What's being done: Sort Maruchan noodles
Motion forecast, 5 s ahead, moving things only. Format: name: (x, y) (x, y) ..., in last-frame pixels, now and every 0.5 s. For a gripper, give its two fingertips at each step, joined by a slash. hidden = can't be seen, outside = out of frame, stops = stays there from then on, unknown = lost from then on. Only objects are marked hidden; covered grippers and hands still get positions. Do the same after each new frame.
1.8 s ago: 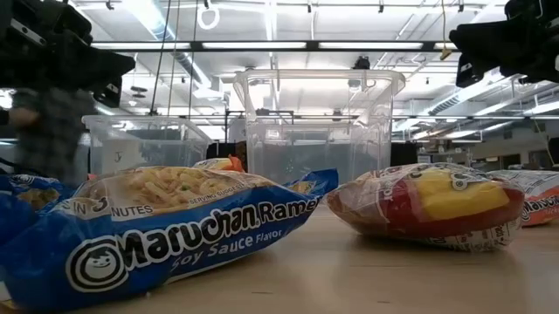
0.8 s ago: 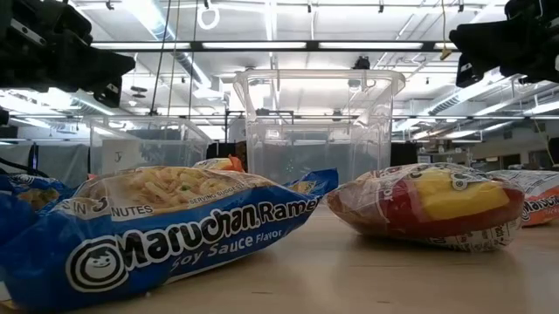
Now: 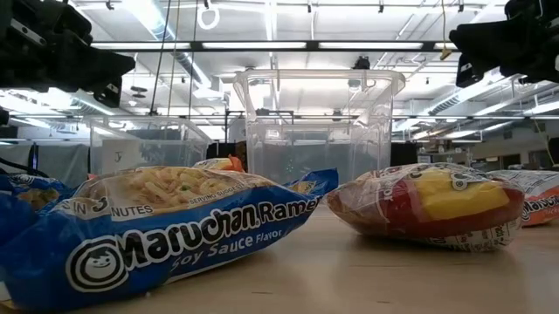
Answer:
robot's left gripper: (134, 65)/(133, 64) (134, 65)/(133, 64) (134, 65)/(133, 64) (134, 65)/(133, 64) (134, 55)/(133, 54) (103, 0)/outside outside (20, 115)/outside (73, 165)/(45, 157) (76, 188)/(54, 180) (62, 198)/(39, 191)

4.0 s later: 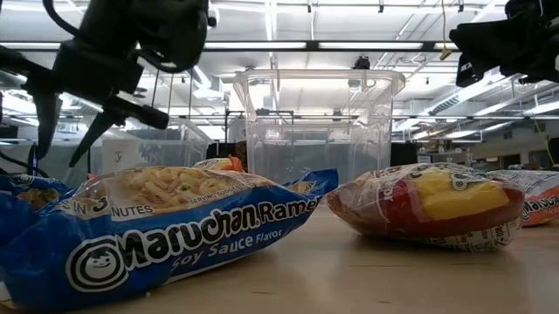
blue Maruchan ramen packet: (30, 197) (29, 197) (29, 197) (28, 197) (77, 111) (130, 57) (155, 70) (161, 108) (158, 133) (157, 153) (159, 157)
robot's left gripper: (73, 165)/(45, 157) (76, 188)/(54, 180) (62, 198)/(39, 191) (52, 183)/(50, 182) (96, 74)/(96, 74) (136, 11)/(136, 10) (148, 47)/(148, 47) (162, 84)/(162, 84) (167, 102)/(167, 102) (148, 126)/(148, 126) (145, 125)/(145, 125)

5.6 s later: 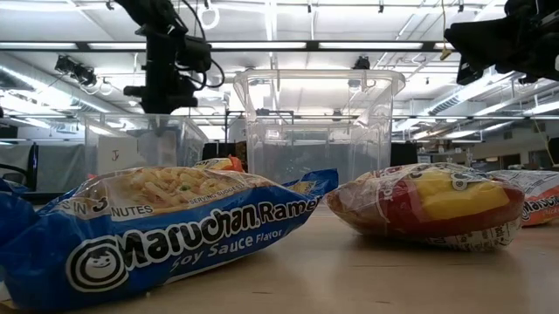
robot's left gripper: (159, 135)/(159, 135) (167, 140)/(167, 140) (163, 149)/(164, 150) (162, 144)/(168, 147) (189, 95)/(200, 92) outside (2, 28)/(25, 4) (35, 145)/(66, 135) (88, 187)/(114, 177) (121, 203)/(142, 190) (139, 193)/(140, 192)

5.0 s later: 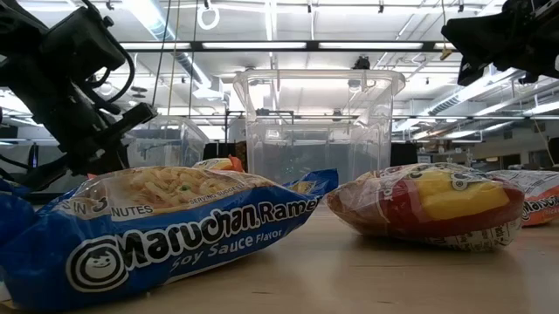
blue Maruchan ramen packet: hidden (168, 165) (167, 102) (162, 85) (156, 127) (158, 150) (159, 159) stops
blue Maruchan ramen packet: (9, 220) (4, 209) stops
robot's left gripper: (139, 193)/(140, 192) (154, 136)/(154, 136) (168, 35)/(168, 35) (157, 61)/(157, 61) (160, 107)/(160, 107) (164, 137)/(164, 137) (165, 140)/(165, 141) (162, 124)/(162, 124) (145, 27)/(145, 21) outside (32, 51)/(36, 48)

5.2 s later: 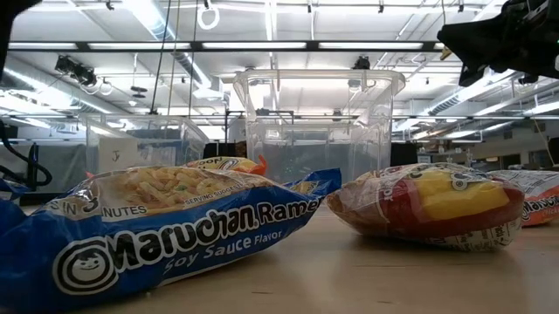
blue Maruchan ramen packet: (4, 209) (4, 209) (4, 209) (4, 209) (4, 209) (4, 209) (4, 209) (4, 209) hidden hidden (42, 128)
robot's left gripper: outside outside outside/(9, 160) outside/(2, 153) (1, 114)/(31, 132) outside outside/(11, 140) outside outside outside (55, 65)/(55, 65)

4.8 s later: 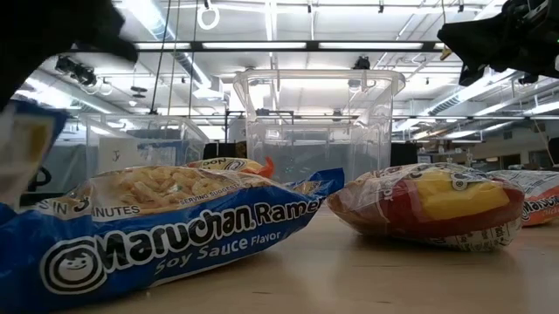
blue Maruchan ramen packet: (19, 157) (75, 83) (139, 46) (162, 62) (154, 94) (147, 124) (141, 148) (145, 156) (147, 160) stops
robot's left gripper: outside (106, 32)/(106, 32) (152, 0)/(152, 0) (160, 37)/(160, 37) (139, 71)/(139, 71) (141, 101)/(142, 101) (137, 121)/(138, 121) (145, 131)/(146, 131) (150, 122)/(155, 124) (165, 59)/(177, 59) outside

